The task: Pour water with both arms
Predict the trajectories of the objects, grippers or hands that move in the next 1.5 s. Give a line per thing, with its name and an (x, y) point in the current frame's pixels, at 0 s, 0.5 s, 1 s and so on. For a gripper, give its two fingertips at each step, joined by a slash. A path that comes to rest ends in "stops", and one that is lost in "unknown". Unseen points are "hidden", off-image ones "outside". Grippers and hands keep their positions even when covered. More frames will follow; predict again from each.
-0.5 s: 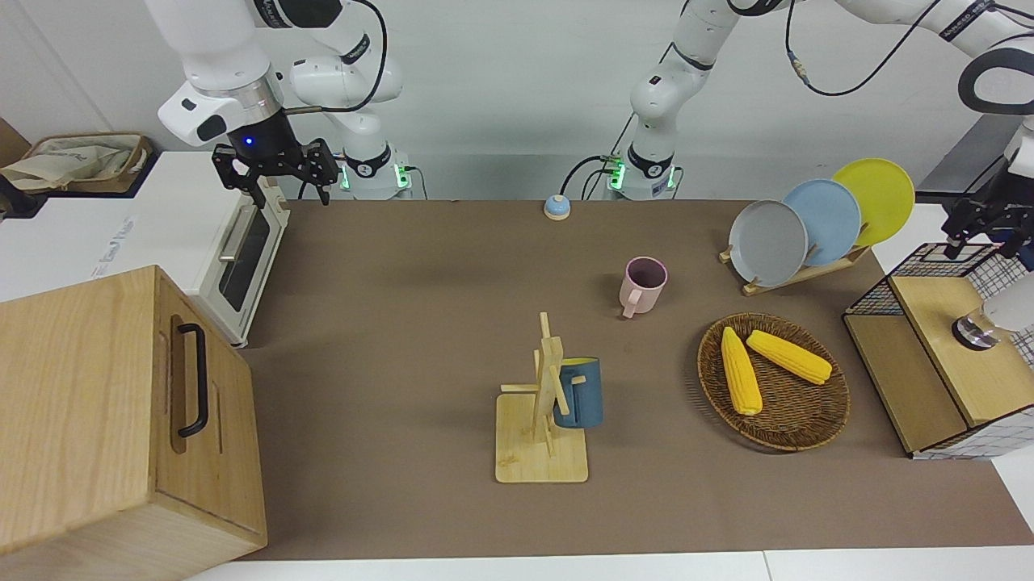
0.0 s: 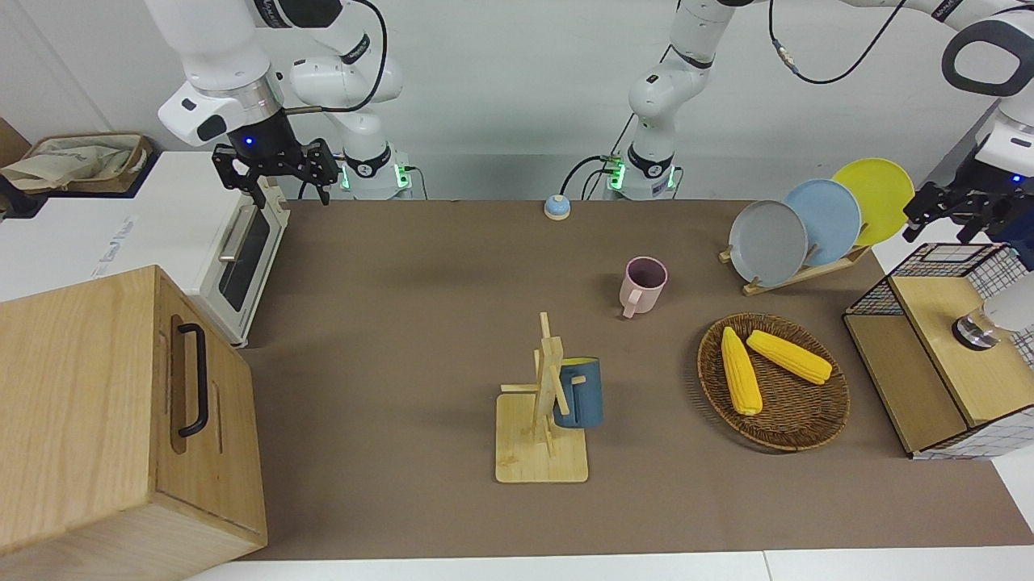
right gripper: (908, 239)/(963, 240) (855, 248)/(911, 253) (793, 250)/(851, 255) (730, 251)/(789, 256)

